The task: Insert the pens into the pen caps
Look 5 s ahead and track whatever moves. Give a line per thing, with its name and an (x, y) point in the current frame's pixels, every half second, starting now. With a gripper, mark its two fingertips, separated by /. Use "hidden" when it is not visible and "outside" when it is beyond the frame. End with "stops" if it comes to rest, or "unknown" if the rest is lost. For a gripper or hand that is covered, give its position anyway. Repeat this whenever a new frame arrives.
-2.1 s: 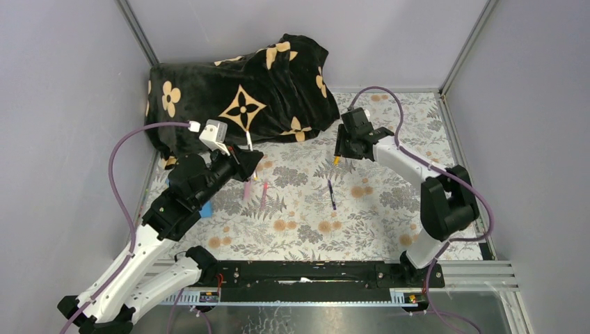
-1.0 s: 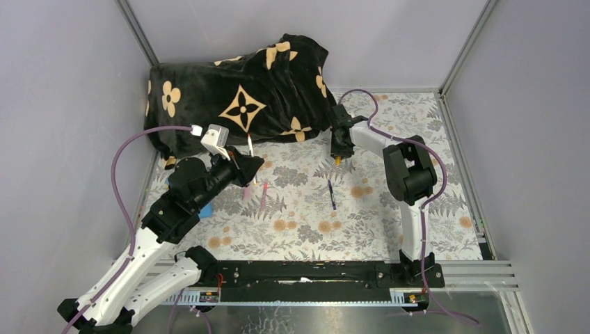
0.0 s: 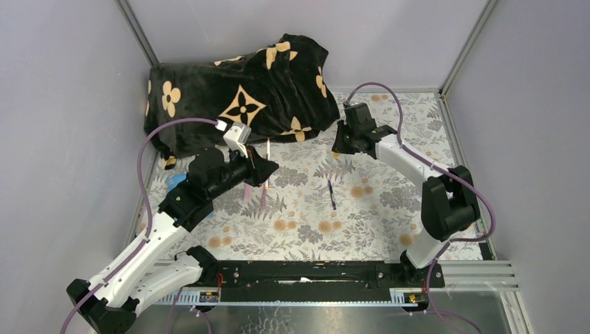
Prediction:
white pen with yellow end: (267, 164) (283, 172) (298, 178) (303, 180) (303, 180) (303, 179) (303, 178) (303, 177) (303, 177) (304, 172) (304, 168)
yellow pen cap: (336, 153) (327, 147) (320, 141) (317, 137) (315, 138) (311, 143) (310, 146) (309, 150) (308, 155) (307, 149) (307, 145)
robot's left gripper: (277, 163)/(278, 164) (292, 172)/(293, 173) (312, 180)/(313, 181) (315, 181)/(316, 182) (315, 180)/(316, 181) (314, 178)/(315, 179) (313, 177)/(314, 178) (314, 177)/(315, 178) (314, 175)/(315, 176) (315, 169)/(316, 170) (318, 166)/(318, 167)
robot's right gripper: (334, 150)/(337, 150) (327, 141)/(329, 141) (320, 133)/(321, 132) (318, 130)/(319, 130) (314, 134)/(315, 133) (311, 138)/(312, 137) (311, 140)/(312, 139) (309, 145)/(310, 143) (307, 151)/(308, 149) (305, 161)/(307, 156) (317, 152)/(322, 137)

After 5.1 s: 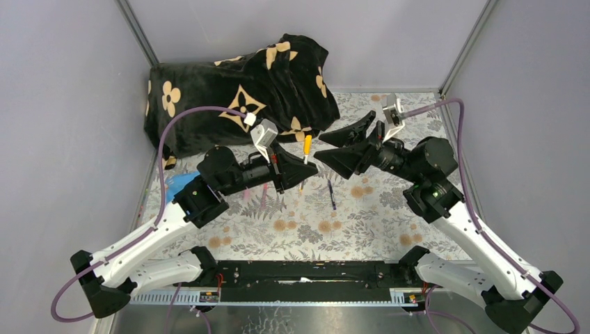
white pen with yellow end: (304, 168) (307, 171) (310, 174) (310, 175) (312, 177) (314, 183) (314, 188) (313, 191) (312, 183) (306, 165) (297, 162)
yellow pen cap: (307, 145) (310, 150) (314, 153) (316, 155) (319, 157) (324, 163) (325, 169) (324, 171) (323, 163) (312, 144) (301, 140)
robot's left gripper: (318, 167)/(318, 168) (321, 173)/(321, 175) (323, 177)/(324, 178) (323, 177)/(324, 178) (324, 174)/(325, 175) (327, 181)/(327, 183) (328, 187)/(328, 189) (326, 190)/(327, 192) (326, 187)/(327, 188) (321, 161)/(321, 163) (312, 156)/(313, 157)
robot's right gripper: (315, 152)/(320, 135) (312, 153)/(313, 139) (310, 150)/(310, 143) (309, 148)/(309, 145) (312, 148)/(312, 145) (316, 158)/(316, 154) (316, 165)/(317, 162) (312, 169)/(313, 165) (317, 164)/(319, 161) (315, 176)/(321, 162) (326, 169)/(339, 159)

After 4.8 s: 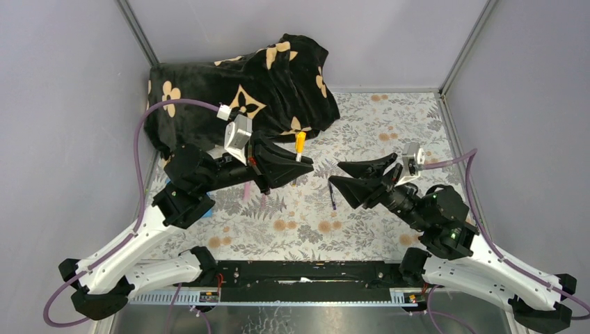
white pen with yellow end: (298, 162) (292, 173) (283, 191) (277, 198) stops
yellow pen cap: (301, 142) hidden hidden hidden hidden hidden hidden hidden (277, 185) stops
robot's left gripper: (313, 161)/(314, 163) (301, 149)/(303, 150) (288, 185)/(289, 186) (278, 195)/(279, 195) (275, 197)/(276, 198) (273, 197)/(276, 197) (273, 195)/(276, 195) (273, 180)/(279, 180) (268, 175)/(277, 175) stops
robot's right gripper: (328, 175)/(337, 162) (321, 162)/(340, 158) (348, 183)/(367, 185) (348, 182)/(368, 184) (347, 183)/(367, 185) (346, 183)/(366, 185) (347, 182)/(368, 184) (354, 188)/(375, 191) (333, 196)/(348, 195) (329, 202)/(339, 200) (335, 201)/(336, 201)

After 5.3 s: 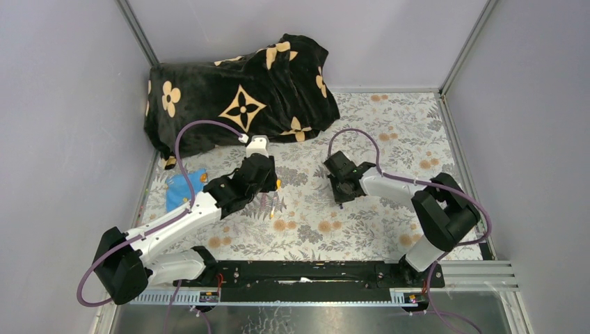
purple pen: (338, 194) (330, 175) (312, 163) (304, 162) (301, 165) (300, 164) (290, 159) (274, 155) (266, 155) stops
robot's left gripper: (266, 176)/(276, 176) (275, 170)/(291, 171) (294, 160)/(308, 164) (300, 160)/(311, 164) (301, 160)/(309, 163) (308, 162)/(308, 162) (298, 159)/(299, 160) (277, 153)/(278, 153) (272, 154)/(273, 154) stops
robot's right gripper: (339, 200)/(341, 200) (332, 184)/(334, 183) (309, 170)/(309, 170) (304, 173)/(305, 172) (302, 175)/(303, 174) (302, 175)/(303, 175) (310, 177)/(316, 174) (325, 176)/(337, 177) (323, 187)/(336, 188) (322, 183)/(336, 186) (320, 187)/(329, 189)

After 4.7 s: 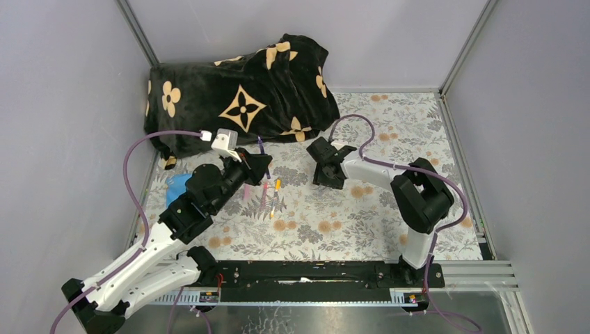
purple pen: (264, 158) (263, 159) (264, 159) (272, 162) (288, 170) (306, 183) stops
clear pen cap: (321, 187) hidden hidden hidden (316, 166) (320, 151) (319, 150) (316, 156) (318, 156) (317, 158) (313, 161)
robot's left gripper: (269, 155)/(271, 155) (268, 156)/(269, 156) (268, 156)/(269, 156) (277, 161)/(278, 161) (296, 169)/(297, 170) (317, 186)/(318, 187) stops
robot's right gripper: (320, 184)/(334, 186) (322, 189)/(328, 189) (328, 192)/(330, 192) (318, 175)/(320, 175) (317, 158)/(319, 157) (325, 139)/(326, 138) (320, 141)/(322, 140) (317, 145)/(318, 144) (319, 144)/(320, 143) (318, 146)/(320, 145) (313, 149)/(314, 148)

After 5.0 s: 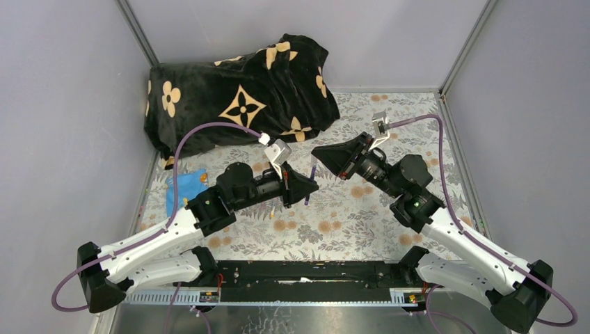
purple pen: (310, 185) (309, 185) (308, 183) (309, 183) (310, 184) (310, 184) (309, 182) (309, 180) (307, 187) (304, 199) (298, 209)
clear pen cap: (313, 161) (313, 161) (312, 160) (313, 160) (313, 161) (313, 161) (313, 159) (314, 158) (318, 167) (314, 179) (310, 189)
robot's left gripper: (318, 184)/(319, 185) (316, 183)/(317, 183) (316, 181)/(317, 182) (317, 182)/(318, 183) (318, 183)/(319, 184) (319, 183)/(319, 184) (317, 181)/(318, 182) (316, 176)/(317, 177) (316, 184)/(317, 185) (312, 194)/(313, 195) (307, 205)/(308, 206)
robot's right gripper: (313, 149)/(315, 148) (313, 152)/(314, 151) (313, 157)/(317, 152) (318, 135)/(330, 126) (304, 151)/(314, 143) (307, 152)/(310, 149) (306, 152)/(308, 150) (308, 149)/(309, 147) (312, 159)/(313, 157) (306, 171)/(308, 170) (303, 185)/(305, 184)

